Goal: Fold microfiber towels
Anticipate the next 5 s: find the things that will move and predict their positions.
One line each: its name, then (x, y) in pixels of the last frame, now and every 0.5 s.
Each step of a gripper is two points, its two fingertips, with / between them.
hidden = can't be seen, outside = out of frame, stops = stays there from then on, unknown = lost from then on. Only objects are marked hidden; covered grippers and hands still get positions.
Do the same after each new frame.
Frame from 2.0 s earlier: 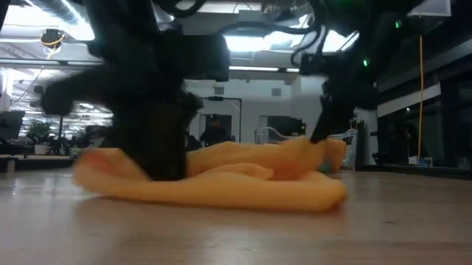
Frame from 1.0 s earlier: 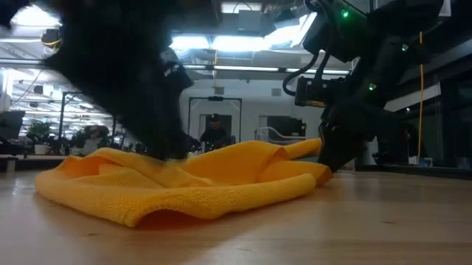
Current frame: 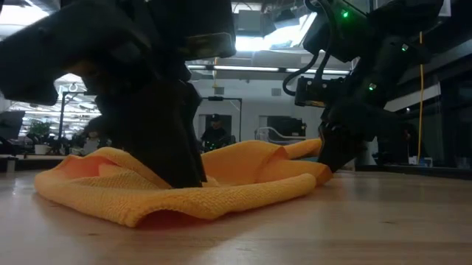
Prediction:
orange microfiber towel: (184, 183) (184, 183) (184, 158) (247, 118) (249, 81) (237, 82) (239, 111) (241, 140) (243, 166) (245, 175) (245, 177)
robot's left gripper: (203, 183)/(199, 189) (214, 157)/(214, 157) (175, 74)/(175, 74) (166, 3)/(166, 3) outside outside outside (166, 72)/(166, 72) (164, 127)/(164, 127) (165, 134)/(167, 142) (124, 136)/(118, 138)
robot's right gripper: (311, 189)/(311, 188) (312, 189)/(312, 189) (309, 141)/(309, 141) (316, 32)/(316, 33) outside outside (396, 51)/(396, 51) (311, 88)/(311, 88) (296, 138)/(296, 138) (290, 137)/(294, 134) (272, 98)/(274, 108)

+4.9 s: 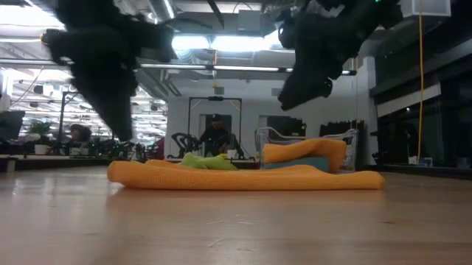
orange microfiber towel: (245, 177) (245, 177) (221, 178) (240, 197) (261, 204) (269, 206) (254, 200) (229, 191) (224, 189) stops
robot's left gripper: (133, 138)/(130, 140) (114, 121)/(110, 123) (109, 121)/(104, 122) (107, 121)/(103, 123) (109, 120)/(105, 121) (124, 113)/(124, 113) (125, 113)/(125, 113) (125, 113)/(125, 113) (145, 89)/(127, 77) (131, 152)/(97, 157) (125, 206)/(87, 224)
robot's right gripper: (277, 108)/(280, 115) (210, 120)/(222, 126) (200, 194)/(212, 192) (222, 211)/(208, 214) (263, 108)/(245, 121) (249, 159)/(258, 161) (203, 209)/(215, 203) (165, 138)/(173, 139) (268, 100)/(256, 110) (342, 143)/(313, 148) (354, 231)/(311, 215)

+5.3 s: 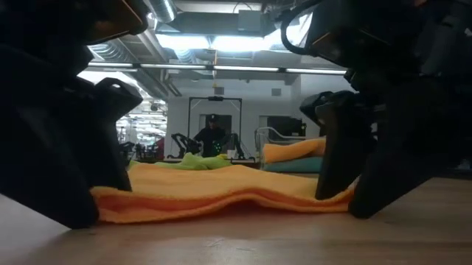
orange microfiber towel: (224, 191) (225, 190) (216, 167) (197, 137) (186, 150) (181, 165) (178, 174) (178, 174) (178, 174) (183, 173) (193, 167)
robot's left gripper: (125, 222)/(95, 243) (113, 229)/(113, 229) (128, 166)/(128, 166) (126, 90)/(126, 90) (122, 109)/(122, 109) (122, 139)/(121, 140) (124, 138)/(117, 150) (96, 86)/(91, 95) (114, 58)/(115, 65) stops
robot's right gripper: (342, 231)/(314, 216) (324, 222)/(324, 222) (314, 157)/(314, 157) (285, 96)/(285, 96) (239, 108)/(239, 108) (227, 135)/(228, 134) (232, 147)/(235, 142) (228, 137)/(230, 136) (197, 110)/(198, 112) (179, 181)/(184, 169) (187, 200)/(195, 193)

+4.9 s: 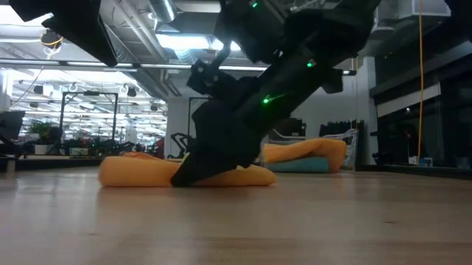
orange microfiber towel: (186, 172) (224, 148) (263, 124) (301, 101) (302, 114) (303, 127) (307, 137) stops
lime green microfiber towel: (187, 165) (187, 165) (187, 165) (187, 165) (187, 165) (187, 165) (187, 165) (187, 165) (187, 165) (211, 168) (251, 173)
robot's left gripper: (113, 58)/(114, 64) (114, 58)/(115, 65) (116, 60)/(118, 65) (117, 60)/(118, 65) (117, 60)/(119, 66) (122, 62)/(124, 68) (117, 66)/(119, 72) (119, 67)/(122, 72) (113, 73)/(115, 75) (108, 70)/(109, 71) (122, 68)/(124, 66)
robot's right gripper: (181, 200)/(191, 189) (200, 165)/(200, 165) (259, 66)/(259, 66) (290, 82)/(290, 82) (293, 110)/(293, 110) (294, 120)/(293, 119) (302, 122)/(299, 123) (253, 99)/(251, 105) (209, 153)/(214, 151) (210, 181)/(215, 180) (295, 191)/(290, 189)

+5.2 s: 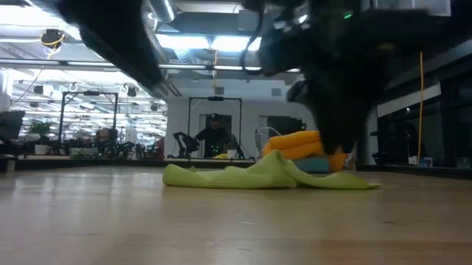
lime green microfiber towel: (267, 175) (267, 175) (267, 175) (266, 175) (265, 175) (265, 175) (265, 175) (265, 175) (262, 175) (244, 160) (244, 123)
robot's left gripper: (152, 82)/(156, 79) (185, 141)/(194, 142) (189, 157)/(196, 157) (194, 170)/(201, 170) (194, 175)/(201, 173) (198, 174)/(202, 173) (199, 173)/(199, 173) (199, 173)/(199, 173) (199, 173)/(199, 173) (204, 148)/(204, 148) (183, 45)/(183, 45)
robot's right gripper: (333, 163)/(320, 163) (470, 135)/(428, 136) (446, 121)/(414, 127) (452, 155)/(426, 162) (451, 152)/(424, 160) (389, 139)/(379, 145) (360, 162)/(354, 165) (362, 194)/(352, 186) (362, 207)/(355, 202) (341, 153)/(341, 153) (329, 46)/(329, 46)

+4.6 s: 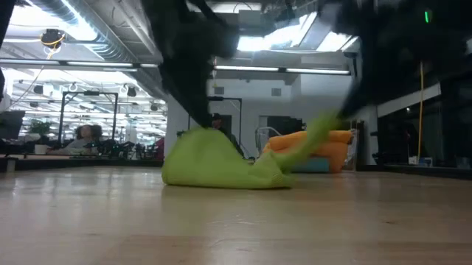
lime green microfiber towel: (240, 157) (245, 114) (245, 84) (250, 88) (248, 102) (246, 138) (245, 171) (244, 174) (243, 177) (218, 183) (193, 188)
robot's left gripper: (206, 132)/(206, 132) (176, 22)/(176, 22) outside outside (175, 3)/(175, 3) (83, 82)/(83, 82) (145, 113)/(145, 113) (151, 149)/(151, 149) (155, 138)/(158, 146) (151, 103)/(153, 112) (139, 82)/(144, 89)
robot's right gripper: (338, 134)/(338, 134) (331, 28)/(331, 28) outside outside (341, 35)/(341, 35) (448, 98)/(448, 98) (340, 130)/(340, 130) (328, 163)/(328, 163) (320, 160)/(323, 156) (284, 130)/(290, 133) (226, 168)/(235, 170)

